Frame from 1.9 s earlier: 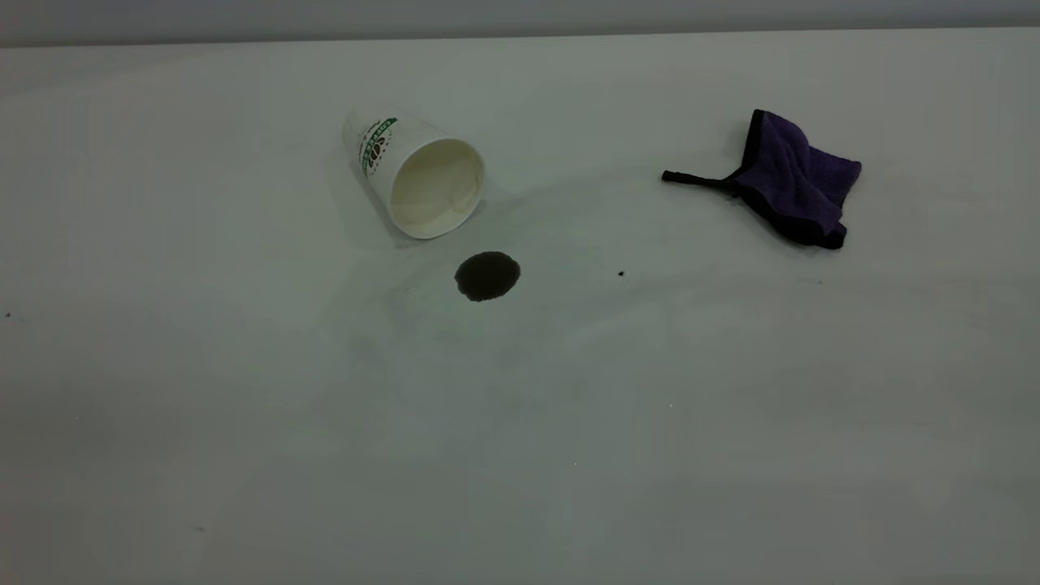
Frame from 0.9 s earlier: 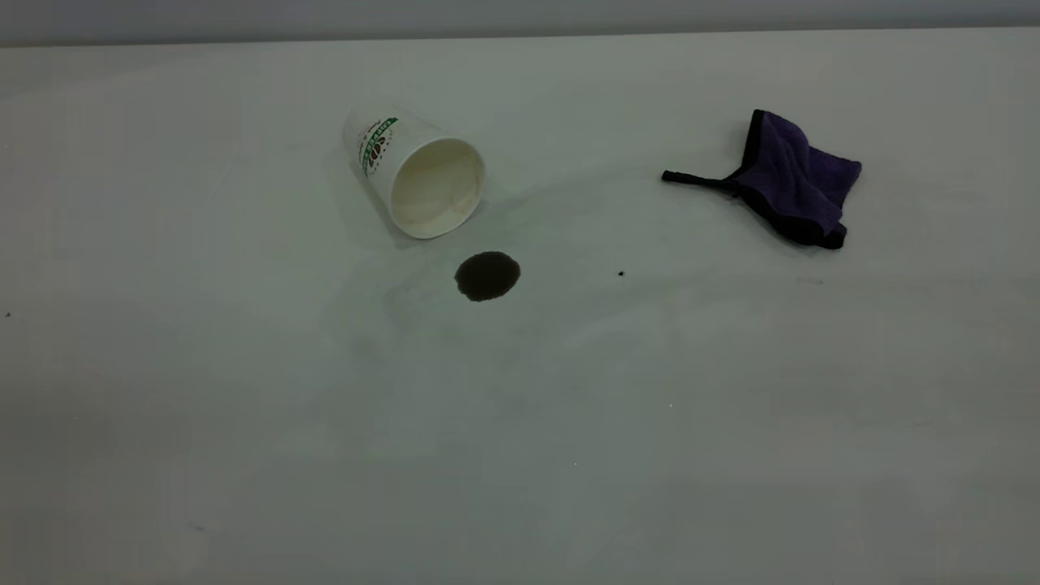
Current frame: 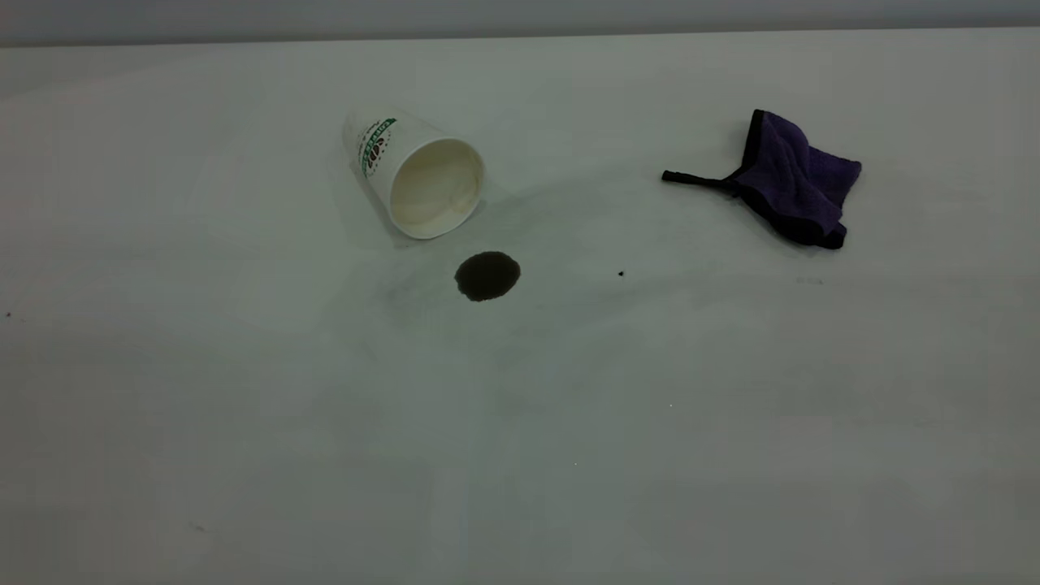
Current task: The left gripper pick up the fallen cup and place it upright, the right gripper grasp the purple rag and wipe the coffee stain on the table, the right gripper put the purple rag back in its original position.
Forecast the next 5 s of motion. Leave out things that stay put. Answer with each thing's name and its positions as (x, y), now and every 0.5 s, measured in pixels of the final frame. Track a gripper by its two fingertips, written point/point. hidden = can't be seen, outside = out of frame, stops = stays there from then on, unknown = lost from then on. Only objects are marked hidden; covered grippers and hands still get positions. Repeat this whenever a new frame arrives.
white paper cup: (414, 174) (414, 174) (414, 174) (414, 174) (414, 174) (405, 137) (367, 47) (320, 95) (316, 129) (318, 145) (317, 148)
robot's left gripper: outside outside outside/(228, 15) (344, 74)/(401, 148) (388, 118)/(425, 188) (413, 93)/(418, 111) outside (269, 43)/(271, 44) (275, 109)/(277, 109) (257, 107)/(301, 104) outside

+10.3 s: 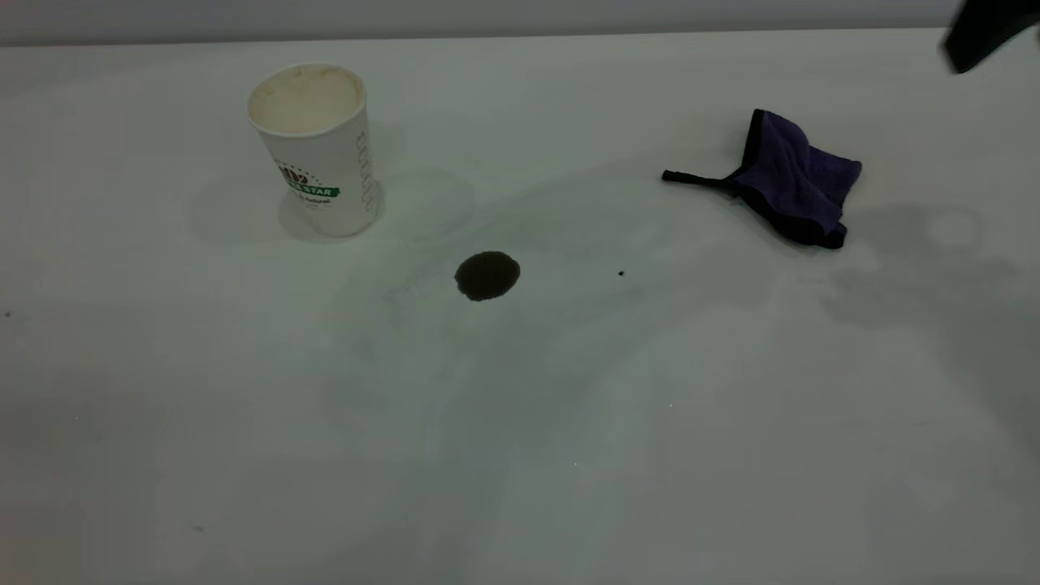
purple rag: (791, 180) (791, 180) (791, 180) (749, 184) (657, 211) (468, 308) (414, 361) (436, 343) (626, 216) (741, 194) (837, 175)
robot's right gripper: (963, 54)/outside (827, 120)/(895, 107) (779, 164)/(836, 149) (799, 173)/(826, 164) (640, 195)/(650, 190) (461, 294)/(470, 286) (412, 343)/(423, 334) (423, 332)/(434, 323) (655, 189)/(667, 186) (843, 161)/(875, 159) outside

